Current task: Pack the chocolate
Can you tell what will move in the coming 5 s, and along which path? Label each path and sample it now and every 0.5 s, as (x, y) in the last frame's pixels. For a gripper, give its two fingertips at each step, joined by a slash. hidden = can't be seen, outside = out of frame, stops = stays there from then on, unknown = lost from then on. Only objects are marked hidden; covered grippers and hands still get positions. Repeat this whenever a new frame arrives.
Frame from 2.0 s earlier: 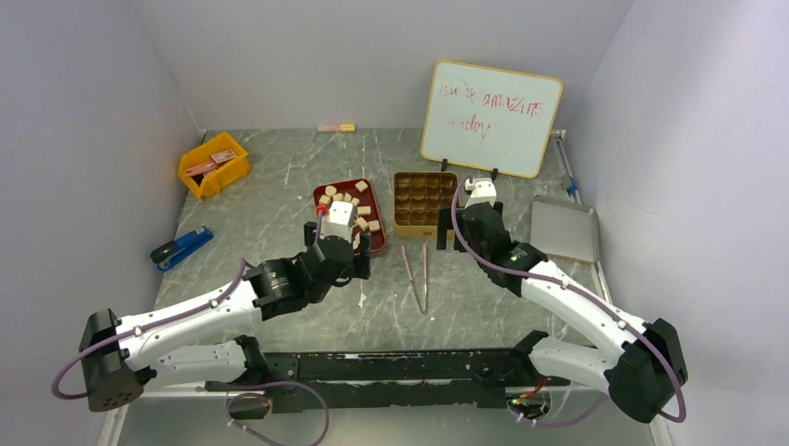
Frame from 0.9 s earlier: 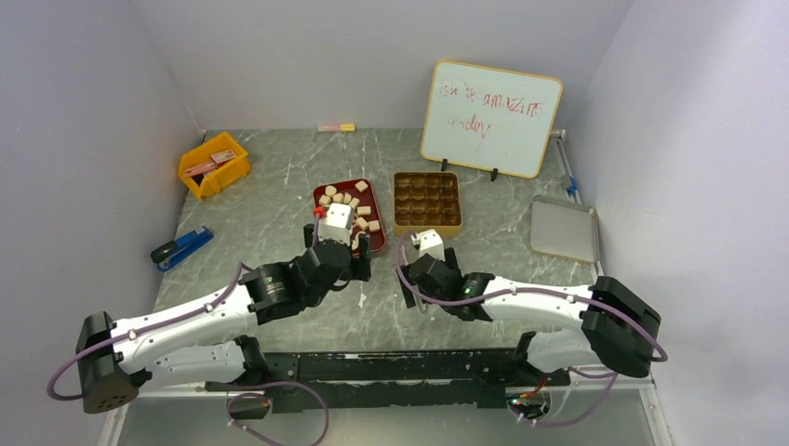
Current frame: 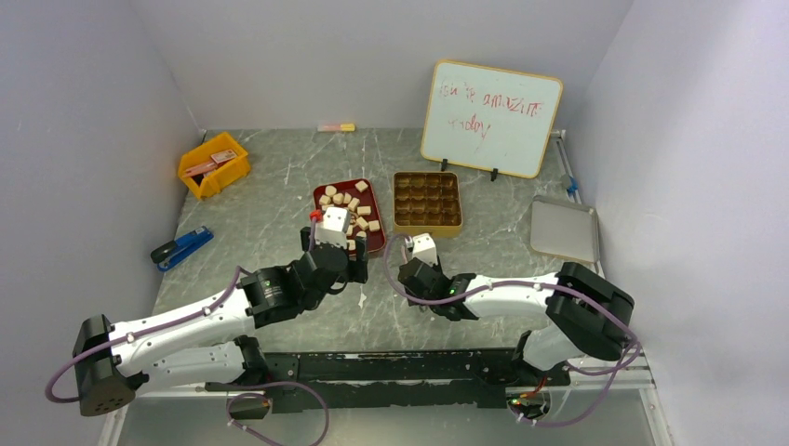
pink-tipped tongs: (417, 276) (414, 276) (409, 273) (399, 269) (384, 261) (374, 252) (376, 235) hidden hidden hidden hidden
robot's left gripper: (333, 248)/(366, 254) (332, 248)/(366, 254) (331, 248)/(365, 253) (322, 246)/(357, 250) (308, 242)/(345, 242) (306, 244)/(343, 243) (298, 239)/(334, 236) stops
robot's right gripper: (410, 288)/(427, 282) (413, 291)/(420, 288) (414, 290)/(420, 288) (398, 286)/(404, 283) (386, 280)/(395, 276) (375, 275)/(387, 269) (380, 255)/(388, 251) (377, 257)/(384, 253) (372, 261)/(384, 255) stops

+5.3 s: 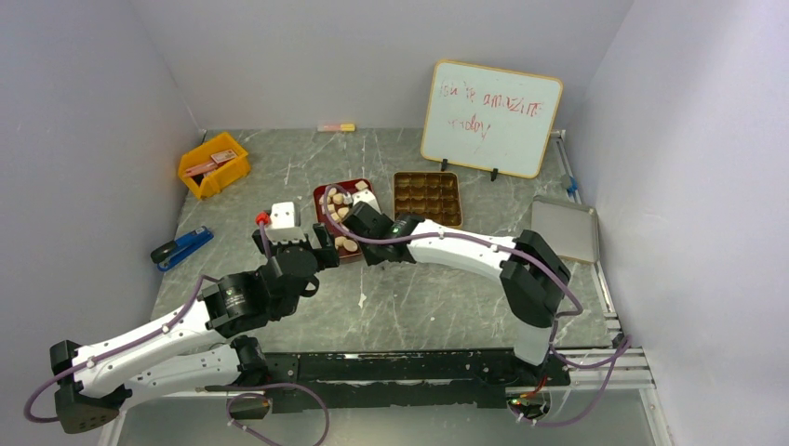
pink-tipped tongs: hidden (399, 205) (432, 188) (449, 188) (451, 193) (451, 194) (451, 195) (439, 193) (404, 203) (371, 232) hidden
robot's right gripper: (371, 254)/(377, 251) (383, 233)/(390, 230) (434, 194)/(441, 193) (451, 193)/(457, 193) (452, 199)/(459, 199) (453, 199)/(462, 199) (451, 198)/(461, 198) (444, 196)/(452, 195) (401, 217)/(409, 215) (375, 248)/(382, 243) (358, 253)/(366, 248)

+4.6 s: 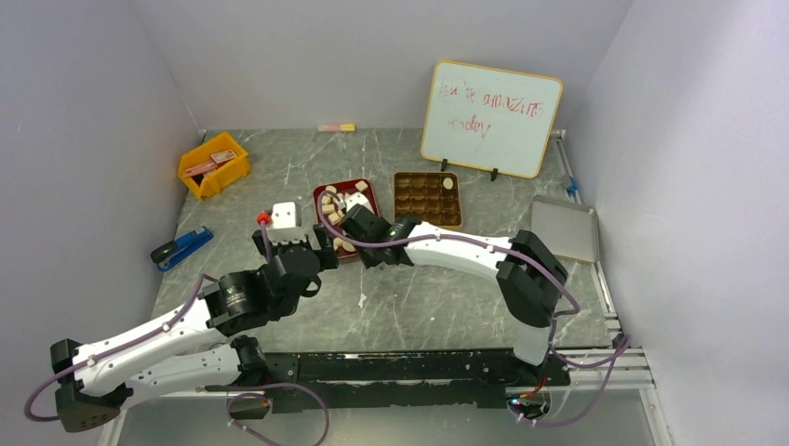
robot's right gripper: (368, 256)/(375, 251) (356, 252)/(364, 247) (354, 249)/(363, 244) (355, 248)/(364, 243) (355, 249)/(365, 244) (356, 252)/(366, 246) (358, 252)/(368, 246) (365, 253)/(369, 250) (364, 249)/(369, 247) (375, 228)/(380, 226) (429, 199)/(434, 198)

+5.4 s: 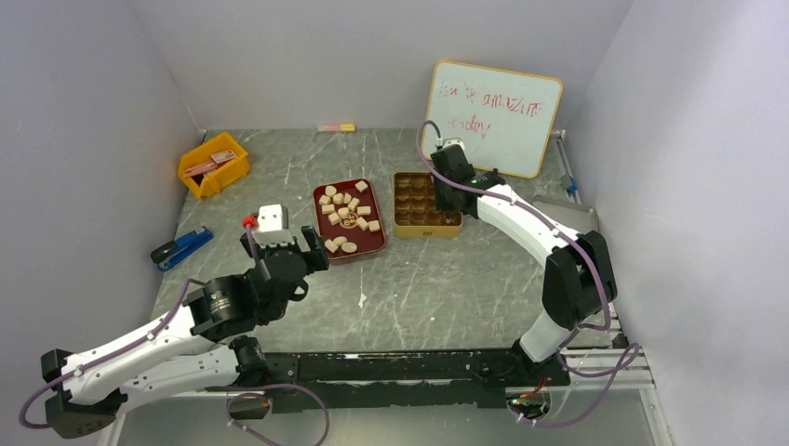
pink-tipped tongs: (441, 195) (441, 195) (440, 196) (439, 197) (439, 198) (438, 198) (437, 192) (419, 193) hidden hidden hidden
robot's right gripper: (442, 202)/(447, 202) (443, 202)/(448, 202) (441, 202)/(446, 201) (440, 202)/(445, 202) (441, 203)/(445, 203) (439, 204)/(448, 203) (439, 202)/(447, 201) (426, 195)/(432, 193) (375, 227)/(381, 224) (369, 243)/(378, 239) (373, 246)/(382, 240)

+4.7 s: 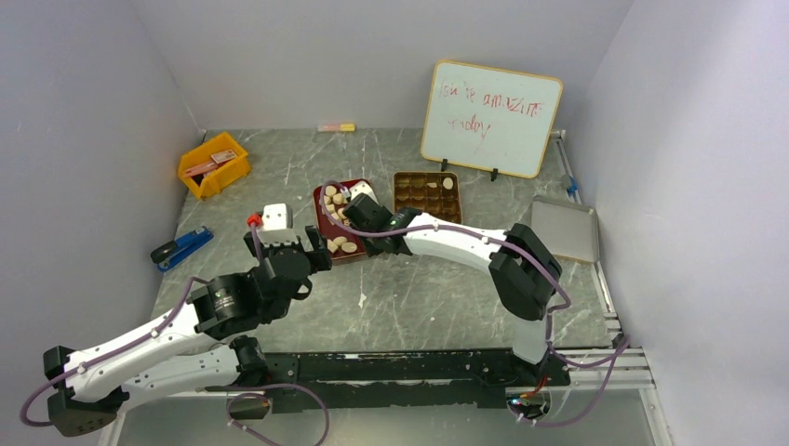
pink-tipped tongs: hidden hidden hidden hidden hidden (393, 193) (415, 187) (421, 190) stops
robot's right gripper: (372, 245)/(380, 240) (376, 243)/(385, 238) (376, 245)/(384, 240) (374, 245)/(380, 241) (372, 236)/(379, 233) (389, 207)/(396, 205) (419, 191)/(426, 190) (425, 201)/(432, 200) stops

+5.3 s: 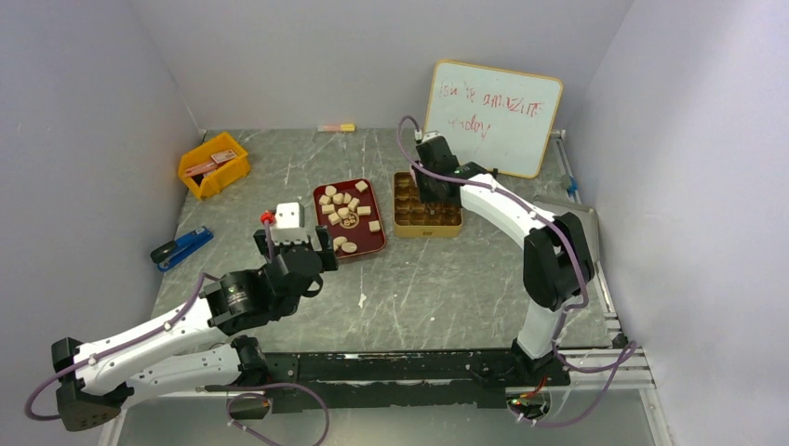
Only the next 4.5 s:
pink-tipped tongs: (422, 187) (390, 202) hidden hidden hidden hidden hidden hidden hidden hidden
robot's right gripper: (422, 196)/(429, 195) (388, 214)/(395, 211) (378, 233)/(387, 228) (373, 253)/(381, 247) (373, 267)/(381, 261) (371, 264)/(379, 258) (367, 269)/(375, 263) stops

